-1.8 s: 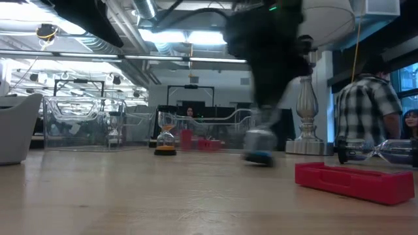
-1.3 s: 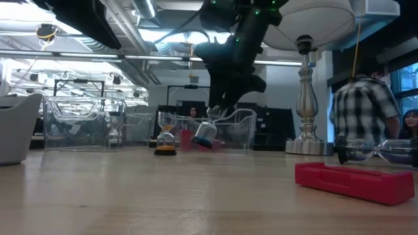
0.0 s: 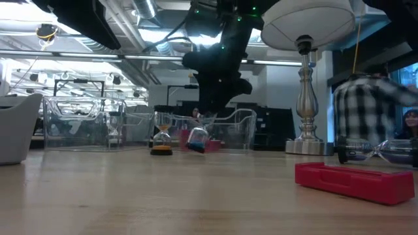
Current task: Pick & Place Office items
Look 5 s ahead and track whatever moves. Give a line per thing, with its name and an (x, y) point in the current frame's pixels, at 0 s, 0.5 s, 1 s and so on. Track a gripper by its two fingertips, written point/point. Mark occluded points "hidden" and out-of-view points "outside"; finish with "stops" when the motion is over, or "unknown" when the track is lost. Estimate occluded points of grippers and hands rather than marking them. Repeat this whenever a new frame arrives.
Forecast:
dark purple sand hourglass: (379, 151) (379, 151) (379, 151) (379, 151) (379, 151) (379, 151) (379, 151) (379, 151) (379, 151) (365, 144) (273, 94)
robot's right gripper: (201, 113)/(213, 117) (201, 115)/(213, 118) (194, 112)/(209, 116) (196, 77)/(210, 84) (233, 82)/(238, 85) (303, 78)/(304, 82) (348, 112)/(358, 109) (345, 140)/(355, 137) (349, 161)/(361, 157) (348, 160)/(356, 158) (236, 84)/(244, 90)

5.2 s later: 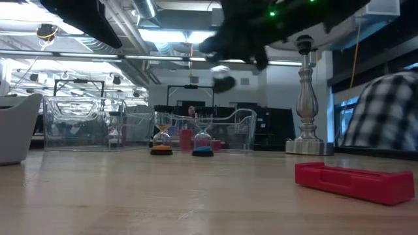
dark purple sand hourglass: (217, 63) (178, 92) (147, 112) (141, 123) (141, 125) stops
robot's right gripper: (201, 51)/(210, 59) (164, 71)/(174, 78) (126, 92)/(138, 96) (125, 105)/(137, 108) (123, 114)/(140, 117) (133, 114)/(154, 120) (256, 99)/(264, 115) outside/(401, 111) outside outside outside

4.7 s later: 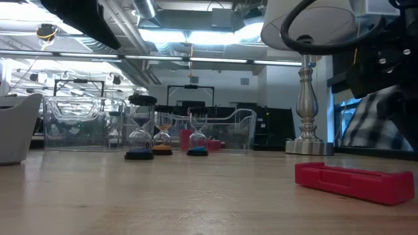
red sand hourglass: hidden hidden (248, 61) (184, 74) (168, 106) (168, 126) stops
robot's right gripper: outside outside (246, 68)/(254, 73) (162, 59)/(175, 65) (150, 90)/(163, 95) (151, 109)/(165, 114) (151, 110)/(166, 115) (141, 107)/(166, 115) (160, 121)/(185, 121) (261, 67)/(266, 116) outside

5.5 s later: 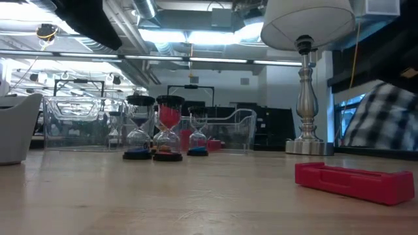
red tape dispenser: hidden hidden hidden hidden (279, 76) (231, 90) (226, 119) (226, 122) (226, 125) (226, 135) (223, 146)
robot's left gripper: (118, 49)/(121, 46) (118, 49)/(123, 45) (118, 49)/(123, 44) (118, 48)/(124, 44) (122, 39)/(131, 36) (124, 32)/(133, 32) stops
robot's right gripper: outside outside outside outside (268, 67)/(273, 70) (224, 89)/(231, 92) (220, 115)/(226, 117) (222, 119)/(228, 122) (222, 120)/(229, 122) (221, 119)/(230, 123) (224, 95)/(236, 102)

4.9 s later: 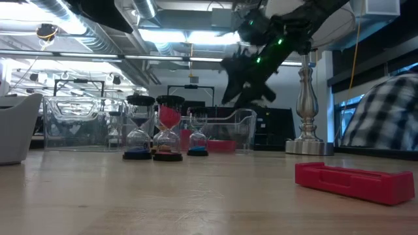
mint green hourglass: hidden hidden hidden hidden hidden hidden hidden hidden hidden (392, 93) (270, 118)
robot's left gripper: (125, 29)/(132, 32) (121, 32)/(128, 35) (120, 34)/(128, 37) (120, 36)/(128, 38) (119, 38)/(127, 40) stops
robot's right gripper: (221, 105)/(232, 110) (246, 74)/(257, 88) (386, 57)/(391, 82) outside outside outside outside outside outside outside (283, 100)/(291, 109)

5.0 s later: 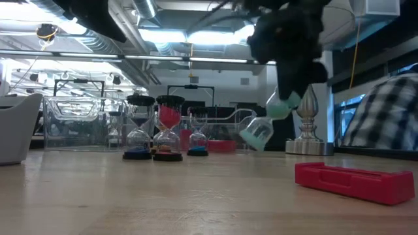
mint green hourglass: (270, 118) (241, 119) (237, 125) (233, 131) stops
red tape dispenser: (355, 183) (355, 183) (355, 183) (355, 183) (355, 183) (355, 183) (355, 183) (355, 183) (355, 183) (348, 181) (342, 179)
robot's right gripper: (283, 100)/(291, 109) (252, 102)/(256, 104) (241, 115)/(243, 112) (240, 116)/(242, 113) (236, 113)/(240, 111) (232, 53)/(241, 61) (273, 45)/(292, 55) (314, 130)/(344, 136) (321, 178)/(353, 174) (339, 192)/(360, 185) (326, 184)/(333, 179)

